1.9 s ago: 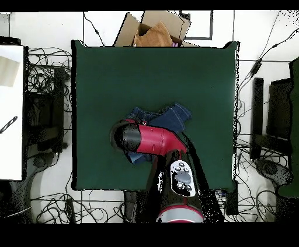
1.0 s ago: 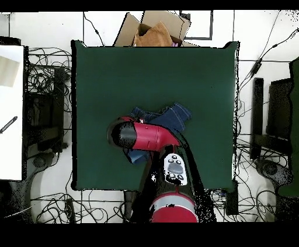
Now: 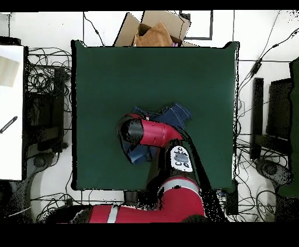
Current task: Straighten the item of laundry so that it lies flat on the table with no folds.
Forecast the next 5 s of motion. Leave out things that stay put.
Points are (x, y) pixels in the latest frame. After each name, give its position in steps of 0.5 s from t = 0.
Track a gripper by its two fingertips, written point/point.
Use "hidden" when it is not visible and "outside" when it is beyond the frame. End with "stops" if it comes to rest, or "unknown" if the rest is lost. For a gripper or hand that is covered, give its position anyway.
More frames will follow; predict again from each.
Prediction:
blue denim jeans: (151, 131) (151, 131) (152, 130) (152, 130) (152, 130) (152, 130) (152, 130) (152, 130) (151, 129) (151, 127) (149, 123)
gripper: (136, 115)/(145, 115) (138, 114)/(146, 115) (142, 113)/(150, 113) (142, 112)/(150, 113) (142, 112)/(150, 113) (142, 112)/(151, 113) (144, 112)/(149, 113) (146, 112)/(147, 112) (146, 112)/(147, 112) (144, 110)/(145, 110) (144, 102)/(145, 102)

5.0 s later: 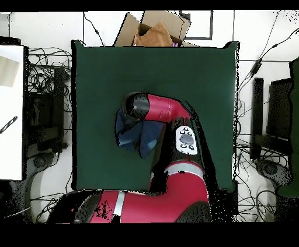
blue denim jeans: (149, 122) (146, 116) (145, 112) (152, 107) (171, 104) (186, 108) (190, 110) (191, 110) (191, 111) (197, 112) (211, 114)
gripper: (144, 99)/(145, 99) (144, 87)/(145, 87) (141, 83)/(142, 83) (159, 80)/(160, 80) (192, 88)/(193, 88) (216, 104)/(217, 104) (219, 104)/(220, 105) (217, 103)/(217, 103) (215, 104)/(216, 104) (220, 106)/(221, 106) (235, 107)/(236, 107)

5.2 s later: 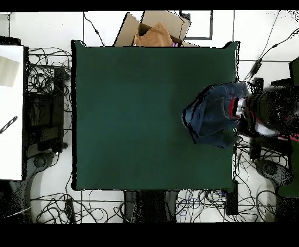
blue denim jeans: (217, 116) (222, 119) (223, 122) (227, 122) (239, 123) (256, 127) (252, 112) (249, 95) (250, 80) (249, 68) (235, 54)
gripper: (240, 108)/(241, 109) (247, 120)/(249, 120) (252, 123)/(253, 123) (256, 125)/(257, 125) (276, 134)/(278, 134) outside outside outside outside outside (289, 34)/(291, 34)

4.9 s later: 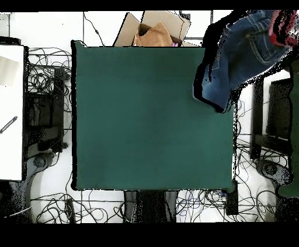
blue denim jeans: (238, 55) (224, 52) (207, 59) (192, 74) (176, 100) (166, 113) (164, 116) (159, 116) (149, 118) (143, 119) (139, 120)
gripper: (294, 36)/(296, 36) (275, 32)/(277, 32) (243, 45)/(245, 45) (206, 78)/(208, 78) (183, 111)/(185, 111) (170, 125)/(171, 125) (166, 125)/(167, 125) (152, 122)/(153, 122) (130, 127)/(130, 127) (109, 129)/(110, 129) (95, 132)/(96, 132)

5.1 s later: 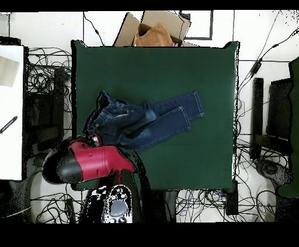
blue denim jeans: (138, 121) (131, 122) (128, 121) stops
gripper: (91, 133)/(92, 133) (78, 135)/(79, 135) (73, 132)/(83, 132) (73, 131)/(83, 130) (102, 114)/(113, 116) (140, 110)/(150, 113) (145, 114)/(155, 115) (145, 118)/(155, 120) (144, 119)/(153, 120) (150, 119)/(159, 120) (155, 121)/(164, 122)

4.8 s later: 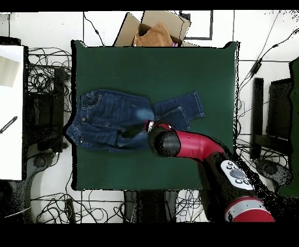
gripper: (154, 120)/(163, 121) (154, 121)/(162, 122) (154, 121)/(162, 121) (158, 118)/(167, 119) (162, 115)/(171, 115) (168, 113)/(177, 114) (179, 116)/(188, 117) (177, 117)/(186, 117) (172, 116)/(180, 116) (172, 115)/(180, 115) (177, 113)/(178, 113)

